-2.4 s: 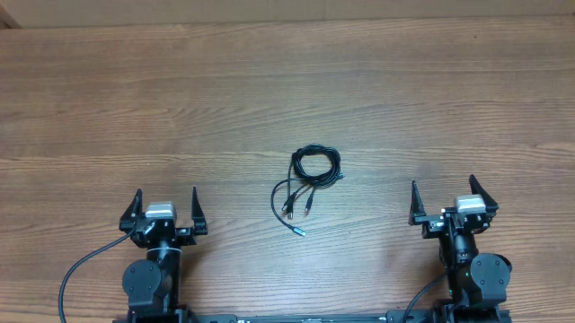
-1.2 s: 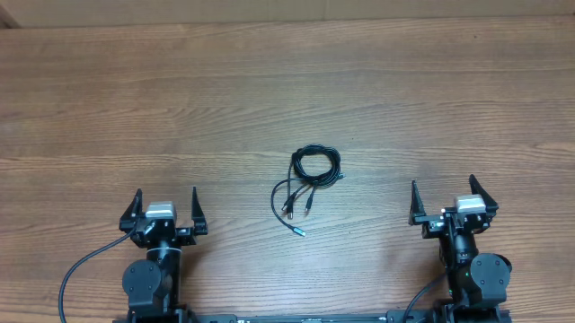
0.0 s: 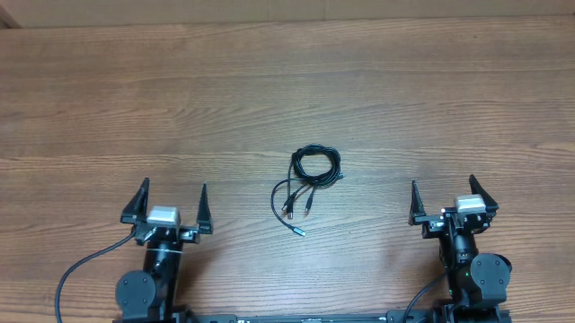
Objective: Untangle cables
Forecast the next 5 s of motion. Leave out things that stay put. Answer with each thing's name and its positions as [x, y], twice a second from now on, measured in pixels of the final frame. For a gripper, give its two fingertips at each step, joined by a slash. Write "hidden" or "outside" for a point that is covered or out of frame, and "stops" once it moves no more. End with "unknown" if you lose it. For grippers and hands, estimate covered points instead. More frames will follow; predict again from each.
black cable bundle: [309, 178] [309, 178] [309, 178] [309, 178] [309, 178] [303, 177] [296, 176] [291, 177] [281, 178] [265, 171] [270, 173]
robot's left gripper: [150, 179]/[203, 184] [151, 159]/[204, 168] [213, 126]/[255, 144] [284, 150]/[317, 169] [273, 152]/[302, 156] [282, 161]/[282, 161] [266, 169]/[277, 162] [267, 156]/[284, 157] [272, 165]/[273, 165] [252, 178]/[273, 155] [227, 145]/[267, 145]

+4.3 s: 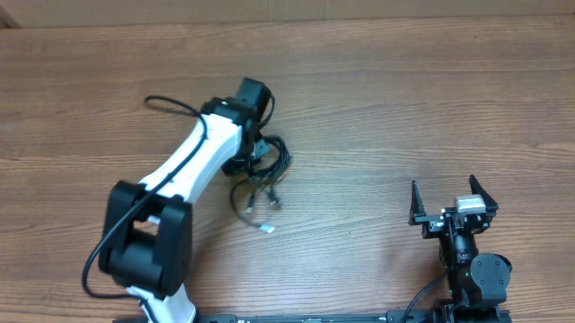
black cable bundle: [263, 170] [268, 172] [272, 173] [272, 173] [271, 174] [267, 189] [267, 189] [266, 182] [262, 191] [267, 185] [270, 182]
robot's left gripper: [244, 164]/[247, 162] [239, 163]/[271, 150] [236, 131]/[273, 149] [245, 141]/[269, 162] [243, 147]/[264, 161] [252, 165]/[253, 166] [246, 171]/[247, 171] [243, 155]/[243, 155] [235, 192]/[235, 192] [242, 181]/[243, 181] [243, 181]/[243, 181]
robot's right gripper: [416, 183]/[468, 177] [416, 183]/[468, 177] [416, 183]/[468, 177] [416, 183]/[468, 177] [416, 183]/[468, 177] [416, 183]/[468, 177] [416, 183]/[468, 177] [416, 183]/[468, 177] [416, 183]/[468, 177] [400, 187]/[442, 178] [385, 200]/[399, 194]

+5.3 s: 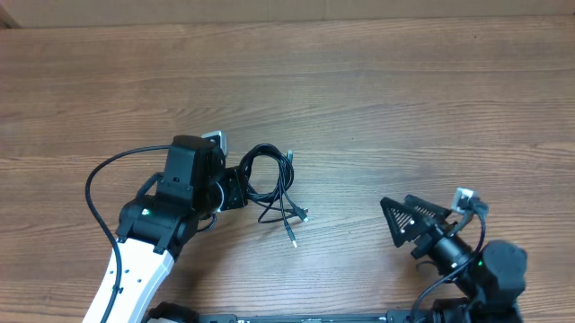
black cable bundle: [270, 182] [269, 180] [254, 176] [254, 181] [254, 184] [260, 183] [260, 185] [263, 186] [274, 184] [287, 182] [298, 180]
robot's left gripper: [243, 181]/[243, 181] [241, 181]/[241, 181] [227, 185]/[227, 185] [226, 193]/[226, 193] [232, 196]/[232, 196] [237, 196]/[237, 196] [229, 195]/[229, 195] [234, 188]/[234, 188] [258, 192]/[258, 192] [287, 189]/[287, 189] [293, 193]/[293, 193]
robot's right gripper: [384, 201]/[407, 198] [353, 179]/[379, 177] [298, 191]/[323, 177] [267, 216]/[302, 188] [258, 214]/[294, 186] [266, 216]/[291, 196] [278, 207]/[279, 206] [267, 222]/[267, 221] [278, 195]/[279, 195] [294, 189]/[295, 189] [301, 189]/[301, 189]

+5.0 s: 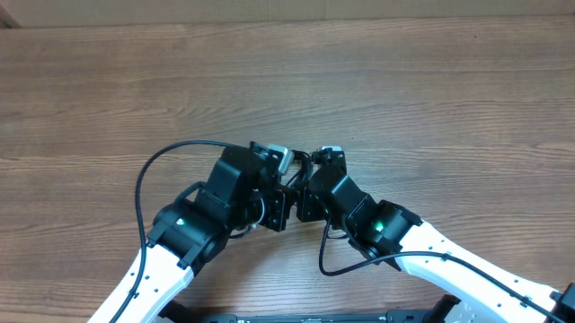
black cable bundle: [298, 180] [298, 180] [298, 180] [298, 180] [282, 177] [271, 181] [258, 182] [248, 182] [250, 188] [252, 189] [257, 186]
robot's left gripper: [295, 195]/[295, 195] [229, 181]/[237, 179] [228, 193]/[248, 184] [223, 195]/[248, 183] [219, 194]/[244, 183] [241, 189]/[259, 182] [241, 183]/[242, 182] [228, 181]/[229, 181] [227, 191]/[228, 190] [238, 185]/[240, 185] [233, 184]/[235, 184]
robot's right gripper: [300, 189]/[301, 189] [296, 192]/[325, 189] [298, 188]/[324, 191] [307, 185]/[312, 187] [295, 183]/[295, 183] [282, 180]/[282, 180] [278, 186]/[282, 187] [277, 208]/[292, 199] [271, 210]/[298, 187] [276, 213]/[285, 204] [272, 211]/[272, 211]

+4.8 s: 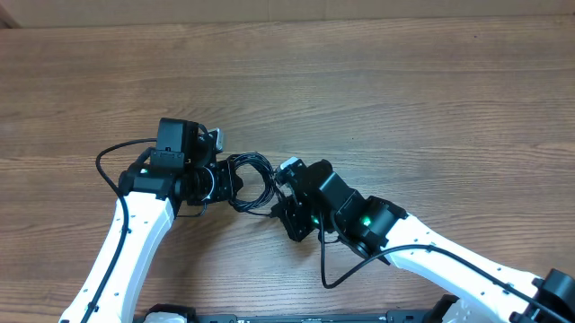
black cable bundle: [254, 186] [261, 187] [274, 183] [286, 180] [299, 176] [302, 177] [292, 188] [285, 191] [282, 187] [287, 193] [293, 198]
robot's left gripper: [238, 184]/[240, 184] [245, 184]/[247, 184] [273, 184]/[274, 184] [296, 183]/[297, 183] [295, 179]/[296, 179] [290, 175]/[291, 175] [272, 192]/[273, 193] [273, 216]/[274, 217] [267, 192]/[267, 193] [274, 184]/[274, 185] [277, 191]/[277, 191]
robot's right gripper: [276, 209]/[276, 209] [271, 204]/[271, 204] [283, 187]/[283, 187] [291, 181]/[292, 181] [289, 177]/[316, 177] [298, 185]/[334, 183] [313, 179]/[355, 174] [306, 182]/[346, 160] [292, 213]/[320, 187] [288, 219]/[315, 191] [301, 206]/[329, 180]

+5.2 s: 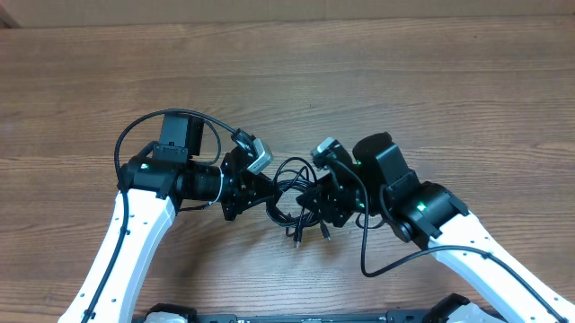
black cable bundle: [295, 199] [295, 178] [283, 176] [271, 175] [267, 179] [269, 187] [270, 195] stops
robot's left gripper: [280, 191]/[280, 191] [264, 169]/[279, 181] [261, 170]/[279, 171] [266, 170]/[267, 170] [256, 186]/[256, 186] [259, 184]/[260, 185] [263, 184]/[263, 185] stops
robot's right gripper: [301, 199]/[310, 190] [303, 177]/[303, 177] [297, 172]/[298, 172] [292, 181]/[303, 179] [301, 177]/[317, 169] [299, 186]/[315, 177] [294, 187]/[307, 177] [302, 179]/[318, 169] [307, 186]/[324, 174] [299, 180]/[315, 167] [299, 191]/[315, 178]

